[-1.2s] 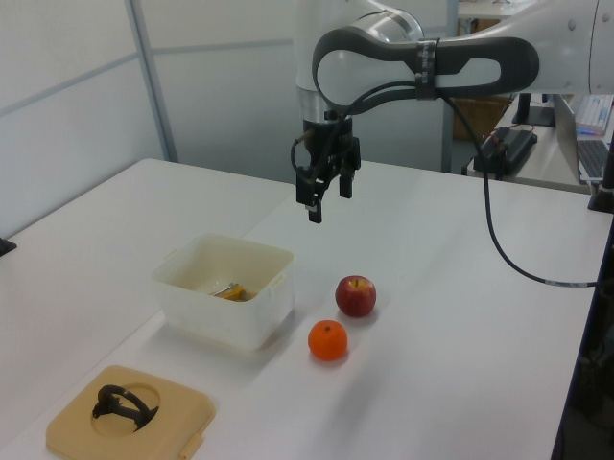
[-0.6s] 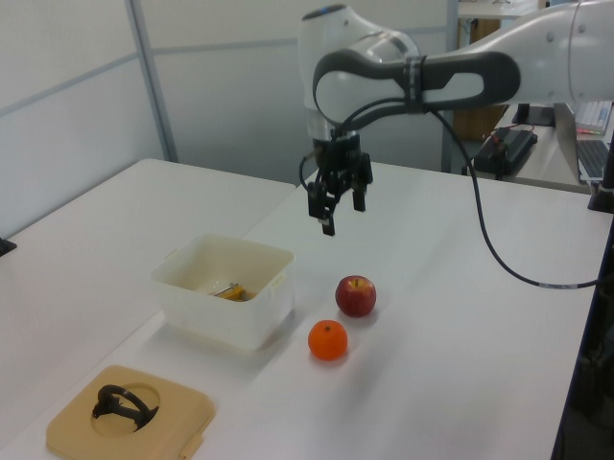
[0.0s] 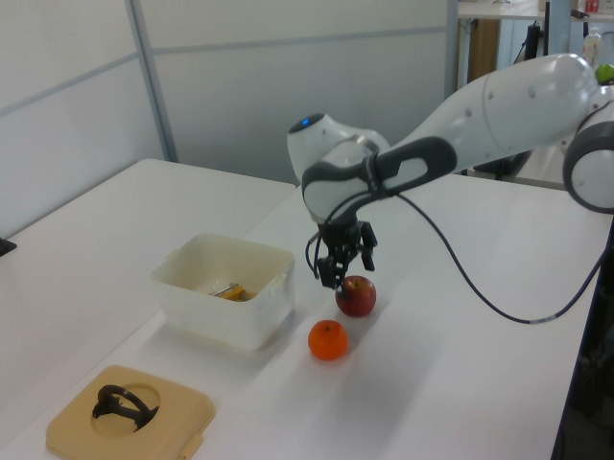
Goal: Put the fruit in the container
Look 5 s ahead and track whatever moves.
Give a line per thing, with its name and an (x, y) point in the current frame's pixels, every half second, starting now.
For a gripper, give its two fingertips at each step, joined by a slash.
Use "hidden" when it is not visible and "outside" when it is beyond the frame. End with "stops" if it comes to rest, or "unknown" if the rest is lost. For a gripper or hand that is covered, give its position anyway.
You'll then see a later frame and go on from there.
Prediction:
red apple: (356, 296) (357, 287) (317, 223) (269, 251) (257, 281) (263, 285) stops
orange: (328, 340) (328, 340) (328, 340) (328, 340) (328, 340) (328, 340) (328, 340) (328, 339) (309, 303) (262, 241) (227, 251)
gripper: (369, 270)/(345, 296) (371, 280)/(349, 304) (337, 207)/(312, 229) (258, 208)/(234, 230) (277, 208)/(247, 230) (328, 253)/(307, 281) (336, 317)/(319, 349) (338, 325)/(323, 357) (328, 311)/(314, 338) (281, 227)/(262, 252) (231, 242)/(212, 266)

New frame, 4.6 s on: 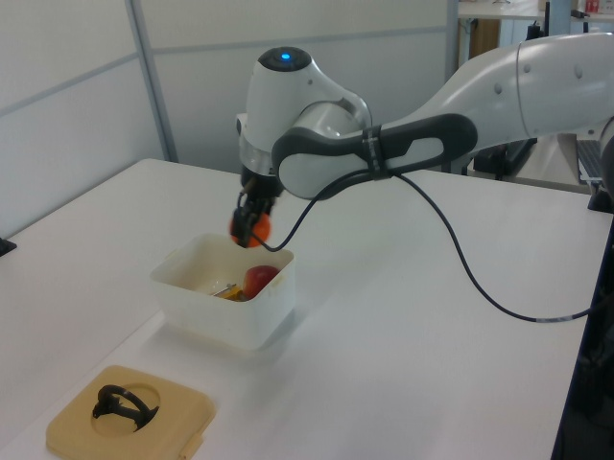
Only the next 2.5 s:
orange: (250, 228) (221, 257) (205, 306) stops
gripper: (262, 219)/(243, 244) (232, 249)/(213, 274) (257, 246)/(229, 272) (312, 224)/(282, 251) (340, 199)/(309, 224) (349, 189)/(318, 214)

